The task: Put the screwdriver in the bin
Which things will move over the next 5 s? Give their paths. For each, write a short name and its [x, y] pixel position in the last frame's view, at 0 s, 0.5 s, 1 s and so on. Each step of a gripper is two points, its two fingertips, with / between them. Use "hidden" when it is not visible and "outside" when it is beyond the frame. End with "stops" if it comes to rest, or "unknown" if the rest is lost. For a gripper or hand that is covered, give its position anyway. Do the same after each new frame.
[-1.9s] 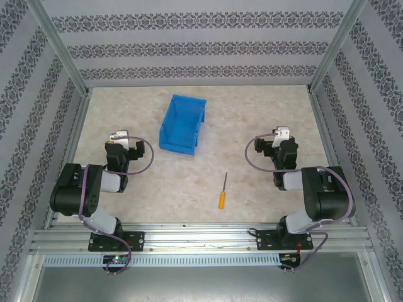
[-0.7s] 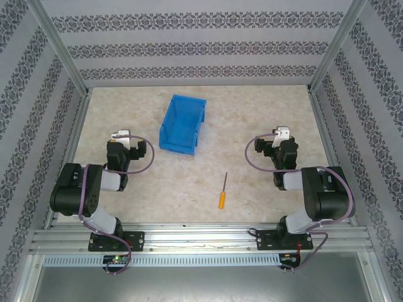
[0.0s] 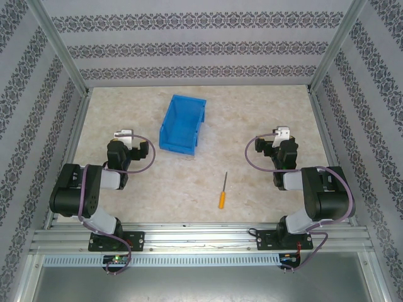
left gripper: [114, 140]/[145, 143] [106, 124]/[140, 125] [102, 136]/[135, 139] [101, 144]/[134, 148] [100, 149]/[134, 153] [100, 152]/[134, 156] [101, 155]/[135, 159] [101, 156]/[135, 160] [101, 155]/[135, 159] [101, 152]/[135, 157] [101, 150]/[135, 154]
right gripper: [260, 140]/[292, 138] [270, 118]/[305, 126] [238, 167]/[269, 165] [230, 184]/[259, 183] [225, 193]/[250, 193] [220, 196]/[242, 196] [216, 200]/[235, 200] [215, 201]/[230, 201] [218, 201]/[227, 201] [219, 201]/[226, 201] [220, 191]/[227, 191]

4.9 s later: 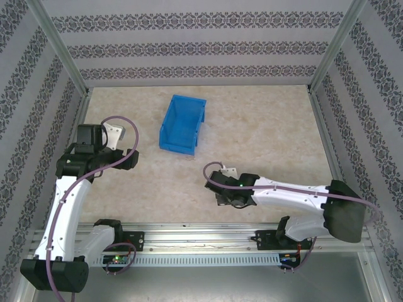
left gripper: [101, 150]/[135, 154] [101, 149]/[136, 153] [102, 145]/[137, 148] [102, 143]/[136, 147] [101, 143]/[136, 147] [101, 144]/[136, 147] [101, 144]/[135, 148] [100, 145]/[135, 148] [101, 145]/[135, 148] [103, 139]/[136, 140] [103, 137]/[135, 137]
right gripper: [222, 196]/[229, 196] [212, 170]/[218, 169] [182, 143]/[189, 143] [175, 136]/[182, 137] [172, 134]/[178, 135] [171, 136]/[178, 137] [170, 138]/[178, 138] [170, 129]/[182, 130] [193, 142]/[212, 142] [232, 156]/[264, 157] [257, 146]/[293, 153]

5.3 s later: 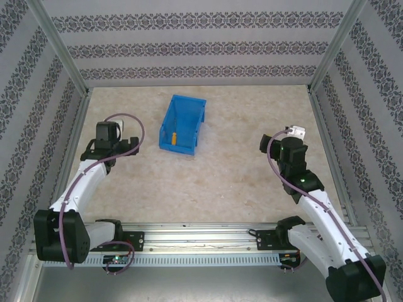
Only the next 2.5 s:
left gripper: [102, 140]/[134, 139] [105, 145]/[136, 144] [108, 144]/[139, 144] [109, 142]/[140, 142] stops
right gripper: [266, 136]/[301, 147] [269, 146]/[303, 151] [266, 142]/[300, 145] [261, 140]/[293, 140] stops

